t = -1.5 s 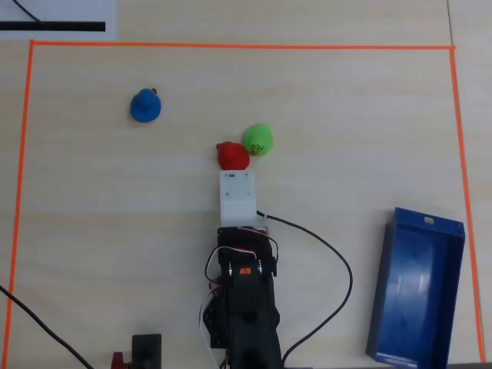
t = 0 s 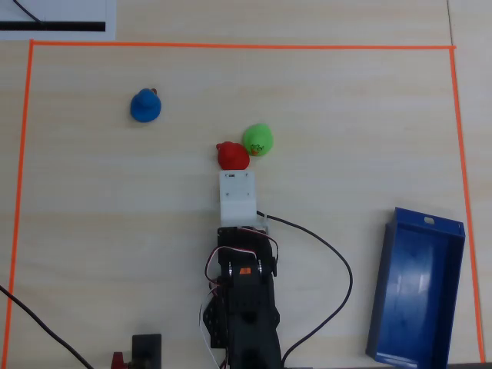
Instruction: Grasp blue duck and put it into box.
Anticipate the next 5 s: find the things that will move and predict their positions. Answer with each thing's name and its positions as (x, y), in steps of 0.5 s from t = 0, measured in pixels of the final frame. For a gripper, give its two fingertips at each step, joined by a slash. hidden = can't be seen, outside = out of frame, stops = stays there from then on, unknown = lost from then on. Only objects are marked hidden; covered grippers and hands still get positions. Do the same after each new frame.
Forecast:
gripper: (240, 231)/(240, 231) (240, 231)/(240, 231) (241, 230)/(241, 230) (204, 143)/(198, 144) (151, 103)/(129, 115) (134, 95)/(111, 105) (144, 85)/(112, 97) (152, 83)/(118, 94) (164, 79)/(131, 87) (167, 94)/(135, 102) (158, 95)/(149, 98)

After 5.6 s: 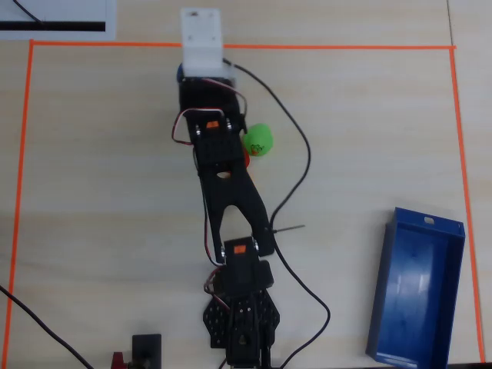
blue rubber duck: (193, 76) (374, 148) hidden hidden hidden hidden (403, 320) stops
gripper: (205, 66)/(199, 66) (381, 152)/(377, 148) (470, 290)/(469, 284) (445, 341)/(444, 335) (425, 337)/(424, 331) (419, 334)/(416, 317) (475, 234)/(475, 234) (271, 172)/(271, 172) (239, 215)/(239, 215) (240, 231)/(240, 231) (239, 231)/(237, 231)

